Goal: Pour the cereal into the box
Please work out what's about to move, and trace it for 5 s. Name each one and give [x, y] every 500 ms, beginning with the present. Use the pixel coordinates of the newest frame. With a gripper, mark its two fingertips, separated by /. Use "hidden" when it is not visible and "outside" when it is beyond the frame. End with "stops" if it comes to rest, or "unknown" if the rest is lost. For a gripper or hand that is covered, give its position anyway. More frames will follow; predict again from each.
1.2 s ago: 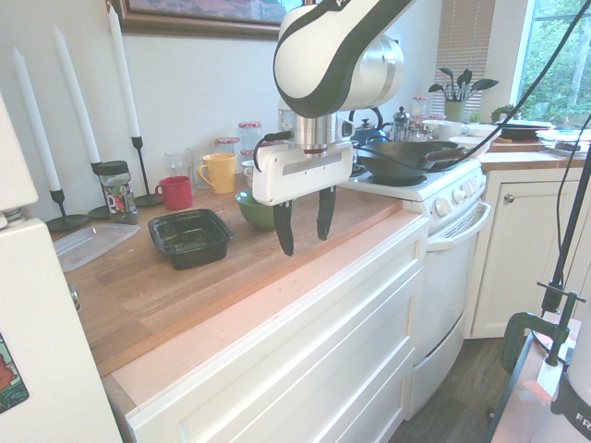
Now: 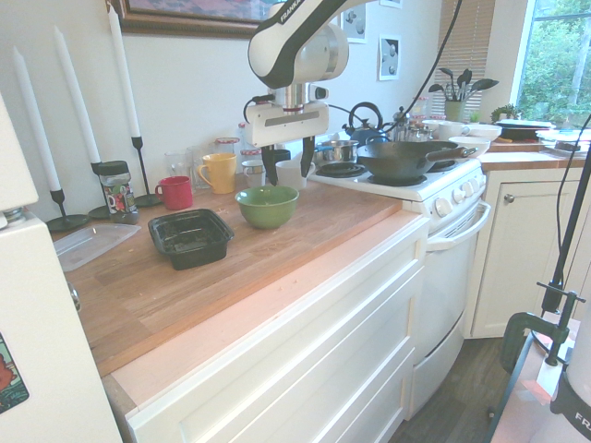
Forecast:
green bowl: [268, 207] [268, 207] [268, 207] [268, 206] [268, 204] [254, 189] [237, 171] [218, 164] [202, 173] [192, 169] [190, 179]
tan cereal: hidden hidden hidden hidden hidden hidden hidden [222, 172] [207, 183] [195, 180] [189, 215]
robot gripper: [274, 184]/[305, 177] [274, 193]/[303, 190] [274, 203]/[302, 203] [277, 205]/[299, 206] [282, 203]/[295, 203] [272, 186]/[283, 185] [259, 167]/[268, 165] [241, 157]/[249, 154] [221, 158]/[227, 154] [206, 146]/[211, 143] [206, 156]/[210, 151]

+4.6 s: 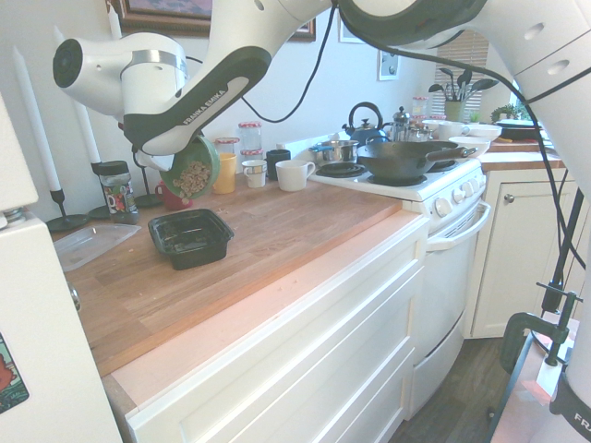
green bowl: [189, 168] [190, 182] [188, 185] [185, 187] [184, 186] [183, 177] [183, 168] [212, 175] [248, 186] [266, 196] [272, 202]
tan cereal: [193, 179] [188, 223] [188, 230] [188, 238] stops
robot gripper: [203, 144]/[208, 140] [207, 159]/[211, 154] [203, 160]/[206, 156] [199, 162]/[202, 157] [198, 162]/[202, 158] [203, 161]/[210, 157] [207, 160]/[217, 157] [234, 169]/[245, 169] [267, 182]/[277, 183] [283, 192]/[293, 195] [289, 199]/[299, 202]

